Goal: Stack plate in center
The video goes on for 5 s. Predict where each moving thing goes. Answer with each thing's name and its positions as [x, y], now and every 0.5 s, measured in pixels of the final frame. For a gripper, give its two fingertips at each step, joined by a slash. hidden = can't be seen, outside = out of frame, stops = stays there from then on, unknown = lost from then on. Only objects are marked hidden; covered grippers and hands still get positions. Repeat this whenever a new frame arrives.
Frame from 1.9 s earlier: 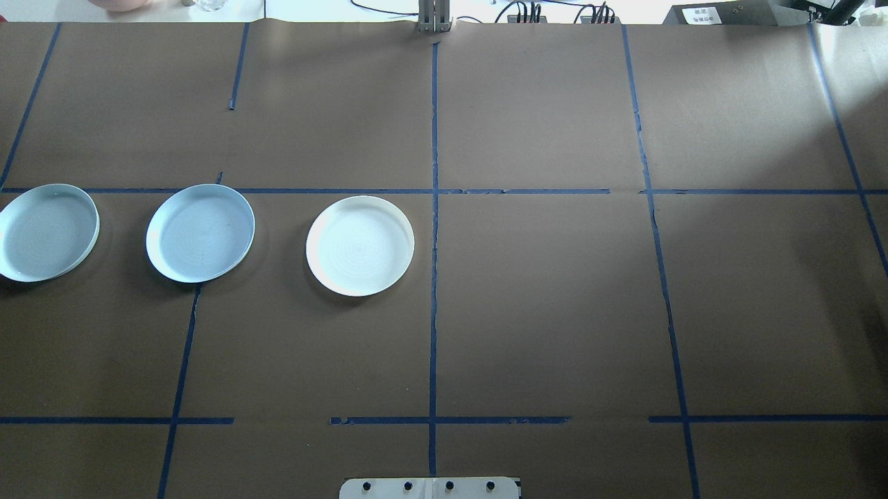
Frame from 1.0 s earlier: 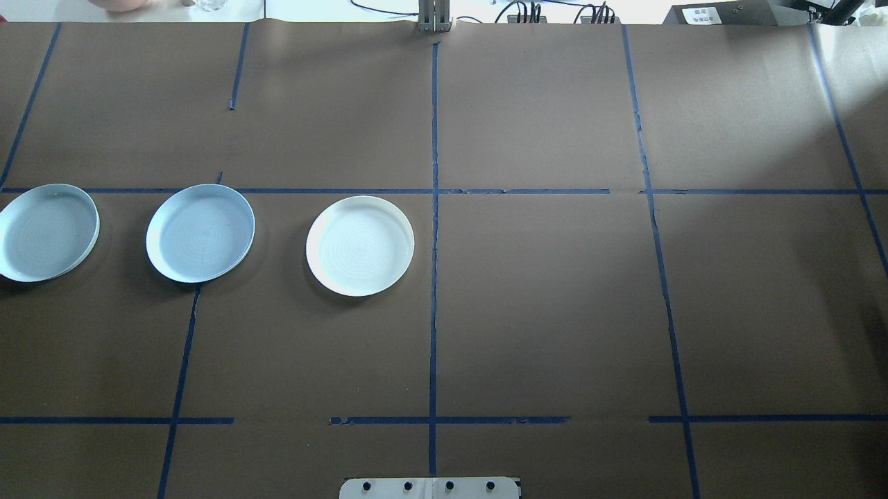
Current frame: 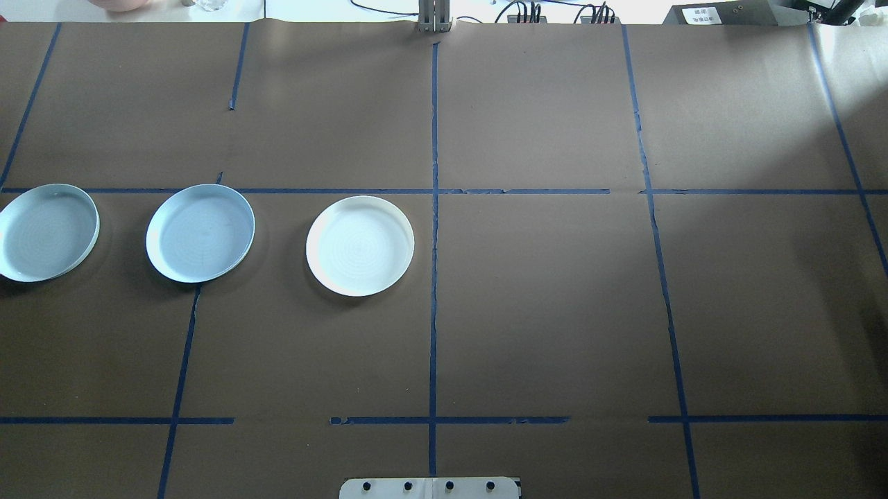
pale blue plate: [46, 233] [46, 233] [46, 233] [46, 233] [46, 233] [46, 238] [61, 230] [85, 211] [150, 196] [183, 208] [201, 221]
gripper: outside outside outside [7, 231]/[0, 237] [9, 234]/[0, 239] [7, 234]/[0, 237] [21, 223]/[14, 226] [43, 206]/[37, 209] [108, 192]/[102, 195] [141, 205]/[136, 208] [159, 218]/[154, 221]

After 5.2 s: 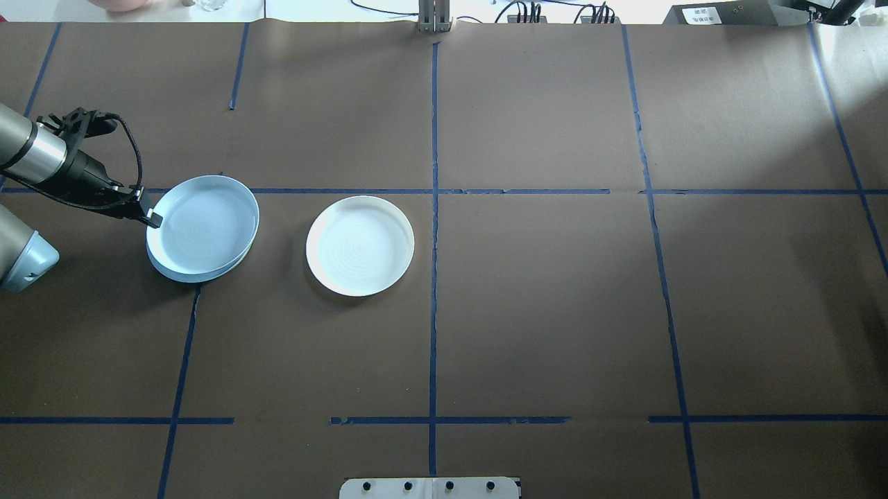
gripper: [161, 222]/[155, 225] [155, 227]/[149, 230] [156, 224]/[140, 228] [170, 209]/[135, 218] [214, 204]/[173, 216] [293, 224]/[250, 234] [315, 240]/[274, 248] [325, 244]/[289, 251] [326, 244]/[302, 249] [319, 245]/[312, 248] [316, 243]/[311, 245]

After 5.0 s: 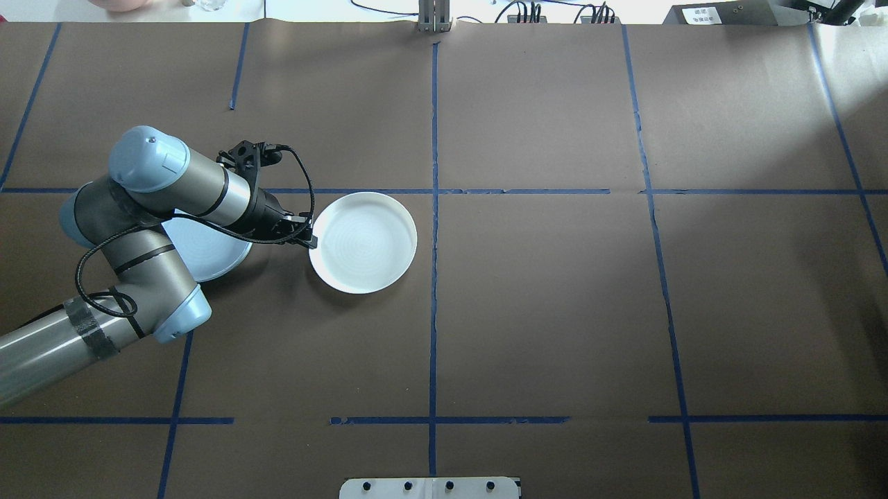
white plate: [364, 243] [322, 209] [234, 217] [198, 223] [184, 216] [190, 215] [194, 215] [198, 221] [199, 231] stops
gripper: [316, 243]/[311, 245] [275, 209]/[270, 214] [187, 211]/[181, 215] [151, 217]/[145, 220] [137, 211]/[131, 213] [143, 209]/[137, 212] [147, 208]/[141, 212] [150, 208]/[142, 212] [155, 205]/[127, 209] [96, 182]/[56, 186] outside

